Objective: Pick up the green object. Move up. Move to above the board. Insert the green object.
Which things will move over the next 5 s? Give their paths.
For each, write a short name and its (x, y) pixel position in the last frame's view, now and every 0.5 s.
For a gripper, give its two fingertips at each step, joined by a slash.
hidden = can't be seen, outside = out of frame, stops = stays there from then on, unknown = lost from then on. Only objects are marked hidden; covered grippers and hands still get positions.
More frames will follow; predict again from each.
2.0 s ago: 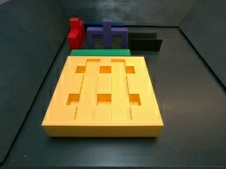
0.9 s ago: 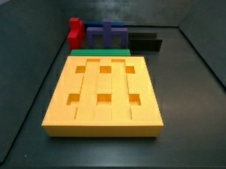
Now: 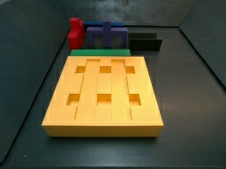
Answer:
robot gripper: (101, 0)/(126, 5) (103, 7)/(121, 15) (107, 16)/(116, 28) (107, 30)/(106, 43) (99, 42)/(97, 55) (98, 47)/(97, 60) (98, 49)/(96, 62) (98, 49)/(97, 62) (98, 50)/(96, 62) (97, 50)/(96, 60) (98, 50)/(97, 58)

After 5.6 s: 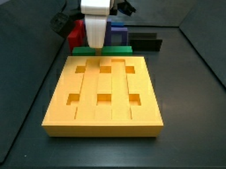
green rectangular bar: (102, 54) (103, 46) (100, 19) hidden hidden hidden hidden hidden hidden (93, 2) (90, 20)
robot gripper: (99, 50)/(98, 56) (99, 42)/(98, 48) (96, 15)/(95, 20) outside outside outside outside outside outside outside (79, 13)/(104, 14)

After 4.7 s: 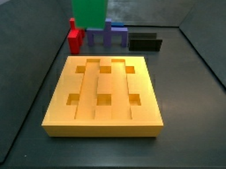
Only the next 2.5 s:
green rectangular bar: (93, 2) (90, 30) (90, 53) (93, 68) (89, 75) (87, 79)
robot gripper: outside (78, 25)/(103, 25) (78, 52)/(101, 52) (83, 67)/(104, 68) (79, 73)/(100, 74) (77, 77)/(97, 79)

